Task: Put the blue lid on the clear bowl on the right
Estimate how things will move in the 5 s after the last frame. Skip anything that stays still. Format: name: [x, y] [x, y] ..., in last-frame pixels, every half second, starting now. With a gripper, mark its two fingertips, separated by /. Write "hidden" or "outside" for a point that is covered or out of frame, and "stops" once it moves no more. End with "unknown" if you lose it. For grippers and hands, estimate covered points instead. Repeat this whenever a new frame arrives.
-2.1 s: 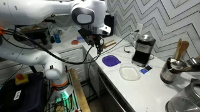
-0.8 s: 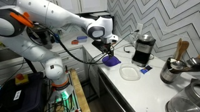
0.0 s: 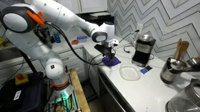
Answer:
purple-blue plastic lid: [111, 61] [111, 61] [112, 62] [112, 63] [110, 64] [110, 65] [109, 66] stops
gripper: [110, 61]/[104, 57] [114, 62]/[108, 59] [114, 64]/[108, 61] [114, 65]/[108, 62] [111, 67]/[106, 62] [108, 70]/[102, 65] [107, 72]/[102, 66] [106, 74]/[102, 69] [106, 75]/[101, 70] [106, 73]/[103, 67] [106, 73]/[103, 66]

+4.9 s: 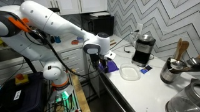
purple-blue plastic lid: [109, 66] [109, 66] [109, 66] [109, 66] [109, 64] [109, 62] [109, 60] [112, 53] [114, 52] [129, 59] [132, 64]
gripper: [106, 73]/[103, 66] [105, 75]/[103, 66] [102, 75]/[101, 66] [102, 74]/[102, 67] [102, 73]/[102, 69] [102, 70]/[103, 69] [106, 64]/[105, 63] [109, 57]/[109, 56] [111, 58]/[111, 57] [119, 63]/[119, 62] [121, 67]/[122, 66]

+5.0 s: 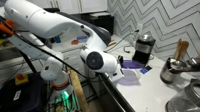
purple-blue plastic lid: [132, 64] [131, 66] [131, 67] [131, 68] [132, 69] stops
gripper: [121, 67]/[122, 66] [121, 70]/[121, 69] [123, 70]/[124, 69] [122, 70]/[123, 69] [123, 70]/[123, 69] [123, 70]/[124, 69] [124, 71]/[125, 70] [125, 72]/[126, 69] [125, 74]/[128, 65] [127, 73]/[129, 63] [126, 75]/[128, 65]

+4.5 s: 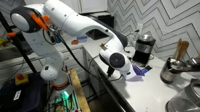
gripper: [127, 73]/[129, 63] [126, 75]/[128, 64] [125, 76]/[127, 66] [125, 76]/[127, 66] [124, 77]/[125, 67] [124, 78]/[125, 68] [124, 79]/[125, 69] [126, 78]/[126, 68] [127, 77]/[127, 67] [127, 76]/[127, 66] [128, 75]/[127, 65]

